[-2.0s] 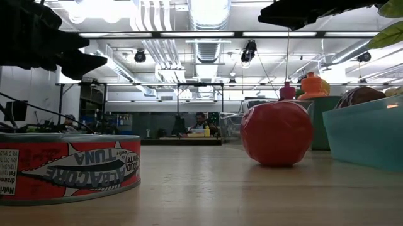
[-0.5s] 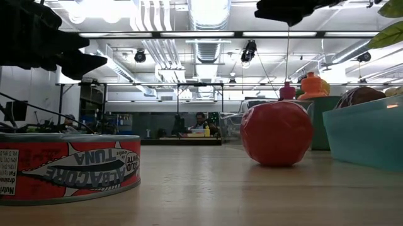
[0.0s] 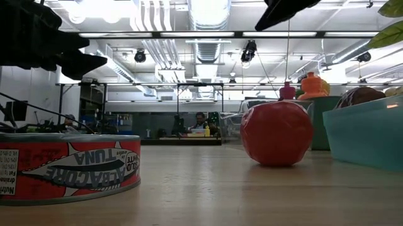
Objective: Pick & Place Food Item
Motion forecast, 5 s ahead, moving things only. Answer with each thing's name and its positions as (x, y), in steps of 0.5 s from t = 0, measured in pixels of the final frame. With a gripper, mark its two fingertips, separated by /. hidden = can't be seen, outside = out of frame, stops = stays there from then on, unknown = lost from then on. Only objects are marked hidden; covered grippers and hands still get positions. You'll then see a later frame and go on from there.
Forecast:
red apple: (276, 133) (276, 133) (276, 133) (276, 133) (275, 133) (275, 133) (268, 133) stops
robot's right gripper: (266, 22)/(256, 30) (275, 46)/(259, 55) (290, 67)/(267, 73) (293, 92)/(271, 93) (294, 105)/(272, 103) (288, 102)/(268, 100) (278, 102)/(269, 100) (278, 103)/(273, 101) (272, 102)/(267, 101) (271, 107)/(266, 105) (272, 107)/(268, 106)

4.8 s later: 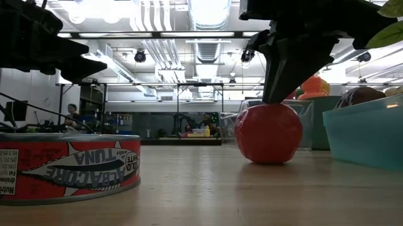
red apple: (268, 134) (268, 134) (265, 128) (263, 98) (269, 48) (287, 4) (336, 3) (394, 13) hidden hidden hidden
robot's right gripper: (272, 107)/(267, 105) (270, 107)/(269, 107) (269, 105)/(269, 105) (263, 82)/(263, 82) (267, 16)/(267, 16) outside outside outside outside outside outside

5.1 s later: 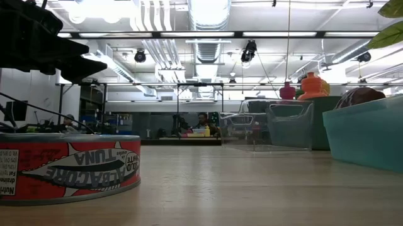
robot's right gripper: outside outside outside outside/(380, 9) outside outside (208, 21)/(201, 26) (161, 34)/(157, 40) (120, 72)/(115, 80) (116, 73)/(108, 87) (99, 79)/(90, 99)

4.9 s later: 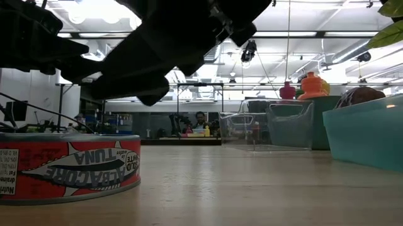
red tuna can: (57, 168) (63, 167) (105, 160) (137, 153) (159, 148) (166, 147) stops
robot's left gripper: (107, 67)/(89, 52) (107, 69)/(89, 55) (107, 69)/(89, 56) (107, 69)/(89, 56) (107, 69)/(89, 56) (107, 69)/(89, 56) (107, 69)/(89, 56) (108, 70)/(89, 57) (108, 71)/(90, 58) (105, 73)/(87, 48) (112, 89)/(94, 72)
robot's right gripper: (103, 70)/(93, 91) (98, 115)/(93, 137) (116, 124)/(114, 143) (138, 131)/(137, 147) (163, 134)/(166, 139) (161, 135)/(164, 140) (165, 105)/(168, 111) (176, 35)/(174, 45) (186, 26)/(187, 36) (193, 67)/(195, 73) (190, 81)/(193, 86)

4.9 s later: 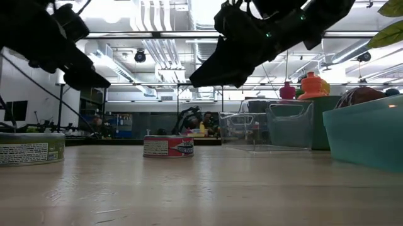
clear plastic bin: (266, 127) (266, 127) (266, 127) (266, 127) (266, 127) (267, 127) (267, 127) (268, 127) (239, 127) (220, 126) (220, 126)
robot's left gripper: (110, 85)/(92, 65) (128, 102)/(114, 98) (133, 114)/(126, 109) (136, 111)/(133, 110) (140, 110)/(133, 115) (151, 108)/(148, 110) (146, 137)/(141, 144) (151, 131)/(146, 137) (153, 129)/(148, 134) (153, 129)/(148, 134) (159, 106)/(162, 115)
robot's right gripper: (189, 79)/(192, 84) (201, 98)/(203, 101) (202, 99)/(203, 102) (202, 99)/(203, 102) (202, 99)/(203, 102) (202, 99)/(204, 102) (204, 103)/(206, 106) (205, 105)/(208, 107) (212, 107)/(216, 108) (208, 99)/(213, 101) (201, 80)/(203, 87)

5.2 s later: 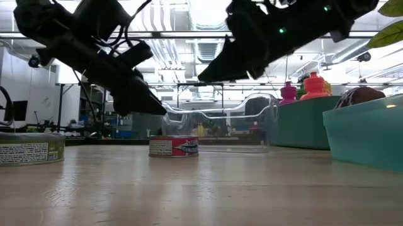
clear plastic bin: (220, 126) (227, 126) (226, 126) (225, 127) (224, 127) (226, 128) stops
robot's left gripper: (161, 104)/(166, 112) (169, 105)/(175, 110) (177, 100)/(184, 100) (184, 94)/(191, 93) (172, 111)/(178, 114) (170, 114)/(175, 117) (169, 115)/(175, 117) (161, 126)/(163, 130) (163, 121)/(155, 124) (160, 120)/(149, 123) (160, 121)/(151, 127)
robot's right gripper: (199, 79)/(204, 82) (178, 25)/(181, 32) (204, 79)/(208, 86) (176, 117)/(186, 118) (197, 118)/(207, 116) (223, 129)/(232, 124) (239, 121)/(248, 115) (232, 82)/(240, 79) (207, 75)/(211, 75) (202, 106)/(205, 108) (198, 143)/(203, 142)

